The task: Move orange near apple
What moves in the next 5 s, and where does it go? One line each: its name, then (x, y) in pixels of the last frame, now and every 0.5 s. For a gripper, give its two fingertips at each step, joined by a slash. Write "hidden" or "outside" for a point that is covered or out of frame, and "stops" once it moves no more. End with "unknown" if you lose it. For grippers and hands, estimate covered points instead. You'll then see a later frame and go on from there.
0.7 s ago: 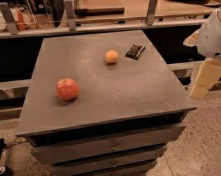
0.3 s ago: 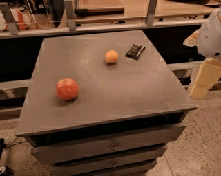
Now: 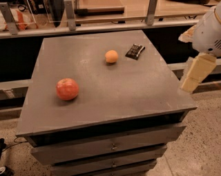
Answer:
robot gripper: (182, 93)/(180, 39) (164, 79)/(171, 33) (152, 72)/(162, 31) (142, 70)/(152, 31) (128, 70)/(136, 34) (117, 69)/(123, 36) (110, 68)/(114, 38) (108, 69)/(112, 41) (106, 68)/(109, 44) (104, 62)/(105, 49) (102, 58)/(103, 48)

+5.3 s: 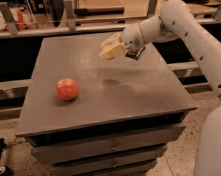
orange: (109, 52) (100, 57) (90, 69) (88, 76) (90, 79) (90, 82) (89, 83) (89, 82) stops
robot gripper: (102, 55)/(102, 47) (92, 60)/(92, 51) (80, 73)/(82, 62) (79, 81)/(80, 70) (80, 83)/(83, 73) (80, 85)/(82, 76) (80, 86)/(82, 77) (80, 89)/(83, 75) (83, 95)/(88, 69) (89, 94)/(94, 62) (98, 89)/(105, 57)

